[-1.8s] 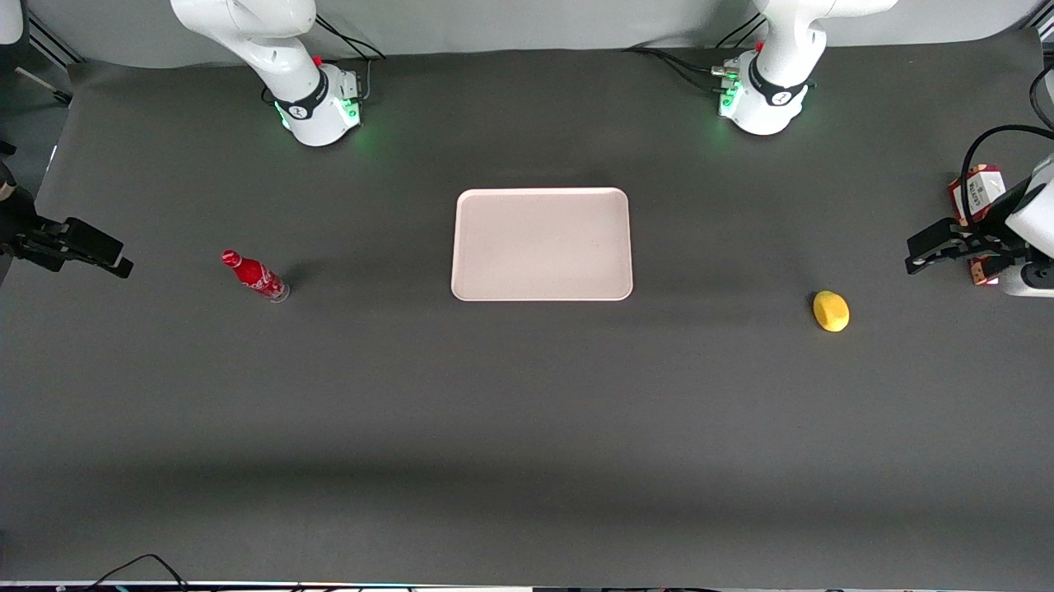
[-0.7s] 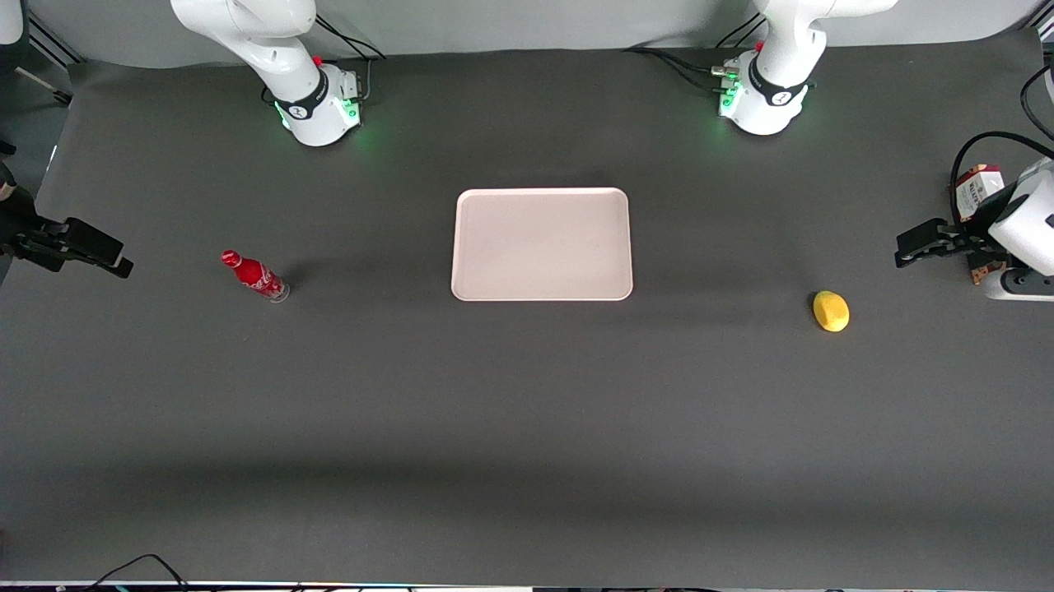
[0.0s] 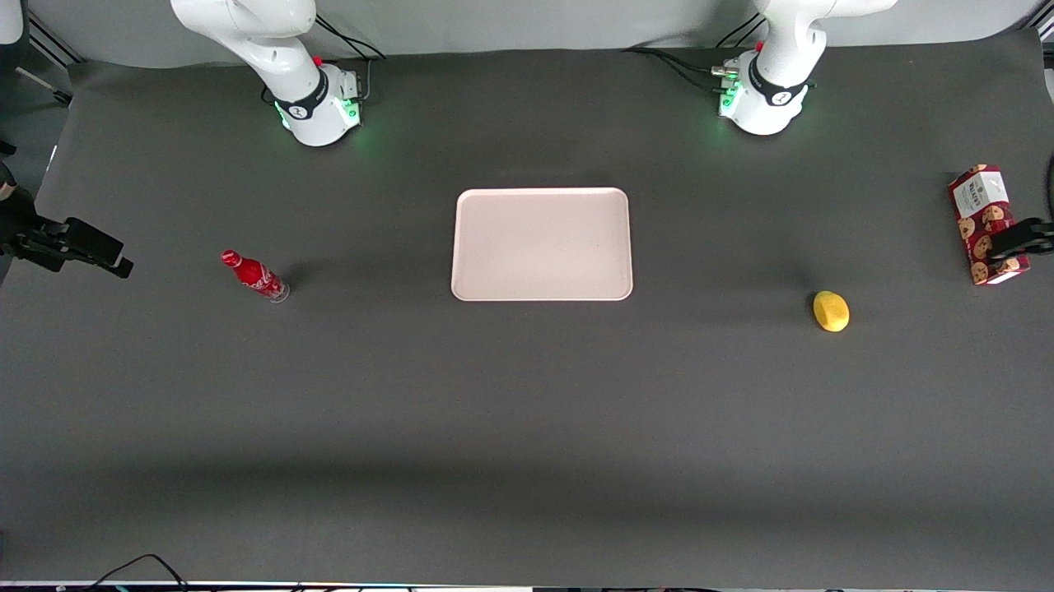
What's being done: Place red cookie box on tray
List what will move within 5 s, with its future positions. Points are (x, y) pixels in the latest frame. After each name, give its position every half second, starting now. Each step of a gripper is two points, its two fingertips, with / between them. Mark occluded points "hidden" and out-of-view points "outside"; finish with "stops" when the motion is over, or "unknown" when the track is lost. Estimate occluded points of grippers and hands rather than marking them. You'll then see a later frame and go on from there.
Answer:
red cookie box: (988, 225) (988, 225) (988, 225) (988, 225) (988, 225) (987, 225) (986, 226) (1015, 233) hidden hidden (1052, 250)
gripper: (990, 258)/outside (1048, 243)/outside (1045, 225)/outside (1010, 221)/outside (980, 227)/(1022, 223) (967, 227)/(1007, 223) (972, 228)/(986, 227) (1007, 235)/(1014, 235) outside outside outside

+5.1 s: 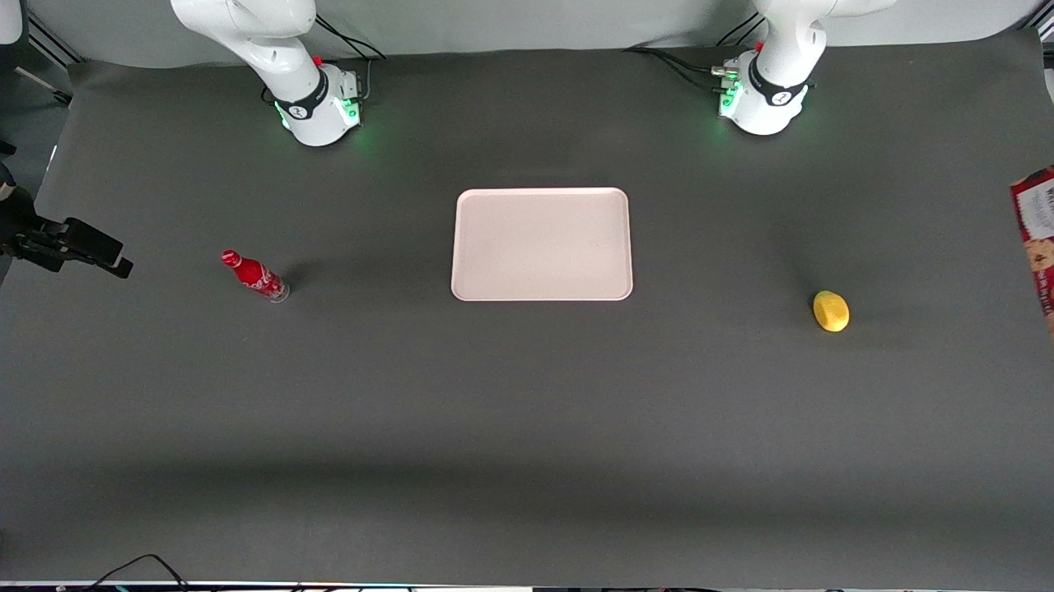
red cookie box: (1052, 250) (903, 255) (760, 247) (657, 235) (637, 231) (617, 228) (601, 226) (602, 233) stops
gripper: outside (913, 275)/(923, 274) (747, 251)/(756, 251) (637, 235)/(646, 234) (604, 224)/(611, 224) (597, 227)/(604, 227) (598, 228)/(605, 228) (597, 234)/(603, 234) (588, 241)/(613, 240) (580, 244)/(621, 242) (594, 247)/(641, 245)

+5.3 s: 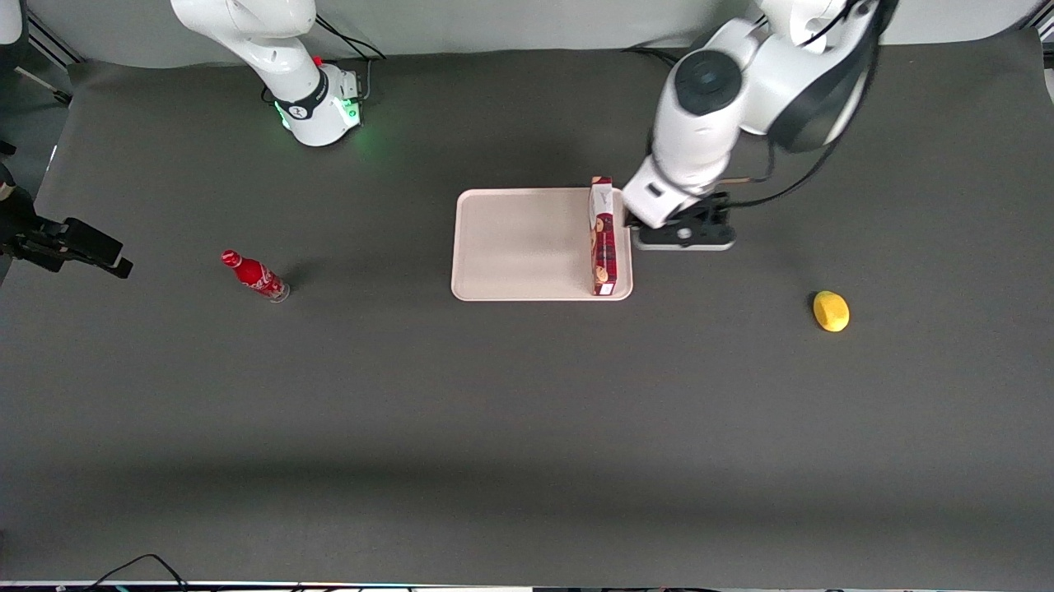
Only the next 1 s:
gripper: (641, 234)/(695, 233) (792, 209)/(856, 203) (852, 231)/(917, 222)

